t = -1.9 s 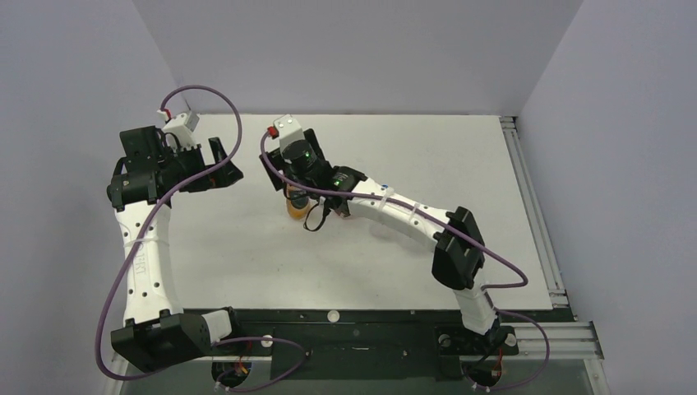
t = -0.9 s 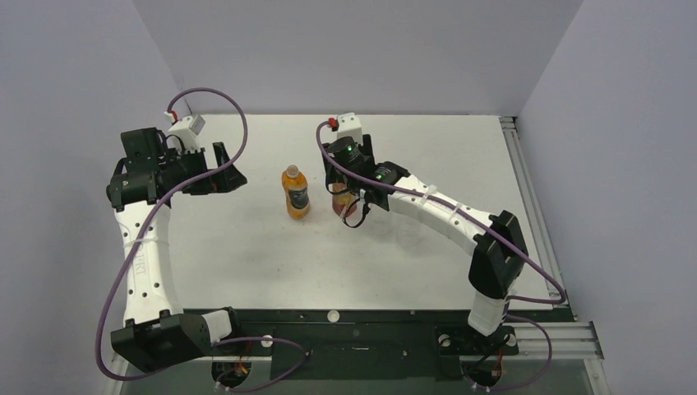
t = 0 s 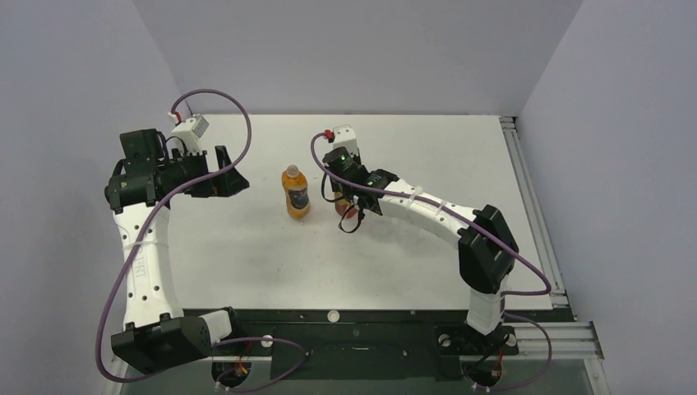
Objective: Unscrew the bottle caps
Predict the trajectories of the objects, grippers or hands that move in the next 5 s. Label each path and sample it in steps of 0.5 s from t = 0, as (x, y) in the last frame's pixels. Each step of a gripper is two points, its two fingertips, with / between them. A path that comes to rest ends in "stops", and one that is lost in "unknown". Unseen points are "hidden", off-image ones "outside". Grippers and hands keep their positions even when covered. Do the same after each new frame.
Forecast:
amber tea bottle with red label and white cap: (345, 196) (333, 197) (317, 220) (298, 234) (292, 237) (286, 236) (281, 218) (279, 207) (279, 203) (283, 213) (288, 228)
robot's left gripper: (219, 182)/(248, 183) (237, 183)/(261, 192) (268, 213)/(281, 248) (284, 219)/(287, 254) (292, 230)/(291, 266) (294, 235)/(294, 264) (290, 219)/(295, 241) (283, 202)/(294, 224) (283, 200)/(295, 222) (290, 209)/(299, 231) (300, 231)/(300, 256)
robot's right gripper: (339, 177)/(349, 174) (333, 179)/(345, 175) (328, 203)/(339, 196) (302, 217)/(312, 208) (296, 214)/(305, 204) (292, 211)/(301, 201) (289, 190)/(315, 175) (280, 176)/(305, 167) (285, 175)/(299, 170) (285, 181)/(297, 173) (287, 205)/(294, 191)

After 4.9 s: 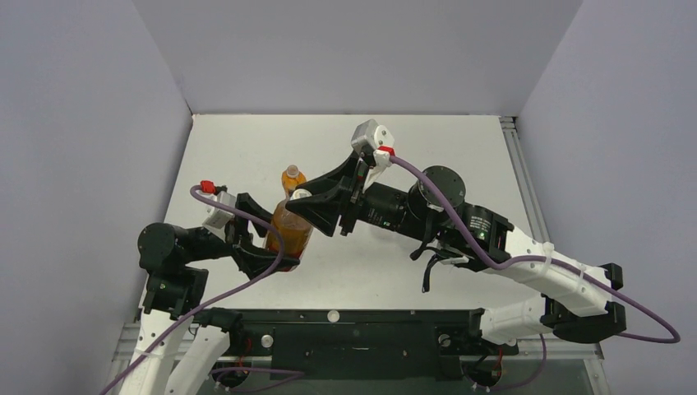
amber tea bottle with red label and white cap: (290, 230) (280, 209) (273, 196) (277, 199) (283, 206) (287, 219) (282, 209) (269, 202) stops
robot's left gripper: (300, 230)/(300, 255) (289, 204)/(299, 226) (276, 193)/(291, 213) (276, 195)/(291, 215) (296, 214)/(302, 235) (300, 233)/(298, 258) (290, 207)/(298, 230) (268, 195)/(285, 215) (262, 196)/(280, 215) stops
robot's right gripper: (287, 204)/(294, 191) (283, 197)/(311, 168) (271, 171)/(297, 158) (279, 167)/(292, 161) (296, 176)/(305, 168) (300, 200)/(303, 186) (302, 193)/(319, 162) (277, 162)/(310, 149) (273, 164)/(302, 154) (267, 170)/(290, 163) (272, 171)/(285, 167)

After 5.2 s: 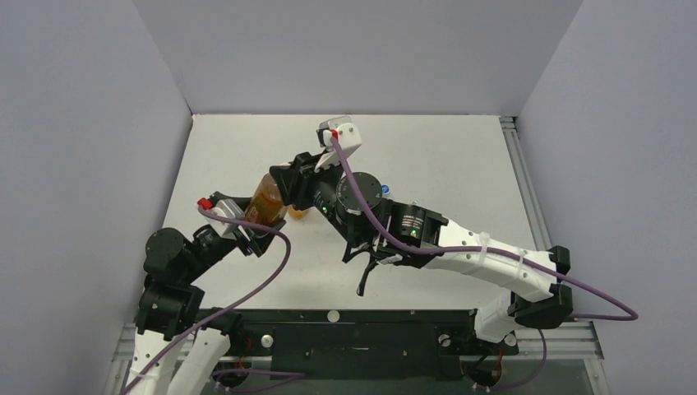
amber tea bottle with red label and white cap: (268, 200) (286, 225) (286, 230) (276, 219) (268, 210) (264, 209) (262, 205) (264, 200) (270, 201) (281, 219) (274, 210)
robot's left gripper: (266, 199)/(283, 217) (290, 223)/(298, 245) (294, 235)/(297, 260) (278, 211)/(291, 234) (264, 200)/(281, 222) (258, 200)/(276, 220) (256, 197)/(274, 215) (254, 196)/(273, 213) (259, 197)/(278, 214) (289, 219)/(297, 242) (287, 217)/(295, 241)
robot's right gripper: (274, 168)/(287, 164) (287, 185)/(295, 176) (283, 208)/(290, 188) (285, 181)/(319, 159) (273, 166)/(315, 154) (259, 152)/(297, 144) (261, 171)/(289, 163) (271, 167)/(287, 163) (271, 163)/(283, 160) (278, 185)/(286, 175) (277, 198)/(290, 172)

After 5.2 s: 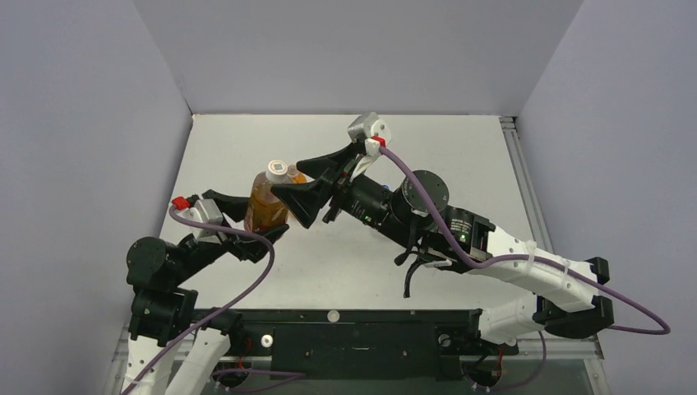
amber tea bottle with red label and white cap: (268, 201) (262, 204) (260, 202) (260, 200) (261, 199) (264, 198) (273, 211) (282, 223) (276, 210) (267, 201) (263, 197)
robot's left gripper: (272, 199)/(287, 221) (262, 195)/(281, 216) (262, 194)/(280, 214) (262, 191)/(281, 210) (262, 191)/(281, 210) (262, 192)/(281, 211) (281, 212)/(293, 234) (292, 230)/(296, 255) (278, 207)/(292, 229) (266, 195)/(283, 215) (263, 192)/(281, 211)
robot's right gripper: (274, 185)/(296, 163) (262, 160)/(290, 147) (267, 159)/(284, 152) (266, 170)/(281, 163) (265, 167)/(286, 157) (269, 164)/(282, 158) (278, 180)/(287, 171) (280, 198)/(287, 185) (277, 164)/(307, 145) (272, 160)/(300, 149) (262, 168)/(287, 159)

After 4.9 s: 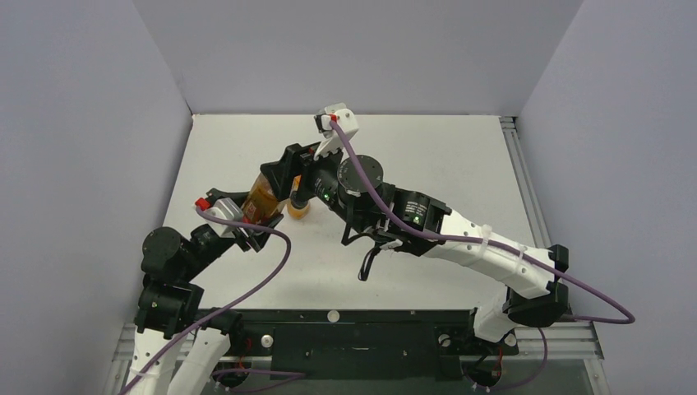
amber tea bottle with red label and white cap: (262, 197) (264, 197) (268, 199) (283, 212) (289, 226) (283, 208) (272, 197) (266, 194) (266, 193) (268, 193) (285, 215)
robot's left gripper: (263, 193)/(281, 212) (263, 193)/(282, 212) (264, 194)/(282, 213) (286, 211)/(297, 232) (297, 229)/(299, 253) (289, 210)/(298, 232) (270, 194)/(287, 214) (265, 192)/(283, 210) (265, 192)/(283, 210) (265, 192)/(283, 210) (292, 222)/(299, 246)
robot's right gripper: (263, 167)/(289, 157) (264, 166)/(287, 158) (271, 162)/(284, 158) (276, 181)/(285, 171) (282, 198)/(283, 185) (282, 181)/(304, 152) (266, 162)/(297, 151) (272, 161)/(289, 155) (273, 158)/(290, 153) (275, 156)/(287, 152) (302, 192)/(309, 182)

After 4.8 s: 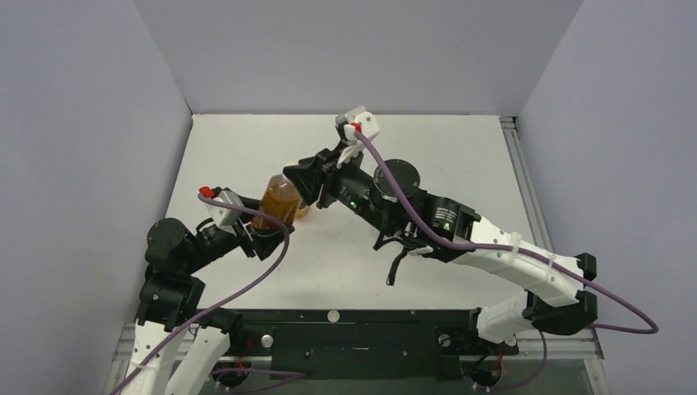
amber tea bottle with red label and white cap: (279, 202) (292, 230) (290, 216) (272, 209) (267, 206) (271, 202) (285, 220) (288, 225) (277, 213) (269, 205) (267, 202)
robot's left gripper: (279, 204)/(293, 224) (298, 235)/(300, 259) (295, 222)/(300, 245) (271, 199)/(287, 221) (266, 195)/(284, 216) (269, 196)/(286, 216) (287, 215)/(297, 239) (296, 233)/(298, 259) (281, 203)/(294, 227) (270, 195)/(286, 216) (268, 194)/(285, 215)
robot's right gripper: (285, 170)/(296, 164) (312, 205)/(316, 192) (312, 191)/(327, 168) (271, 160)/(303, 148) (270, 168)/(291, 160) (276, 164)/(289, 160) (284, 184)/(292, 174) (288, 209)/(295, 185) (283, 170)/(315, 146) (271, 171)/(299, 159) (277, 167)/(294, 161)

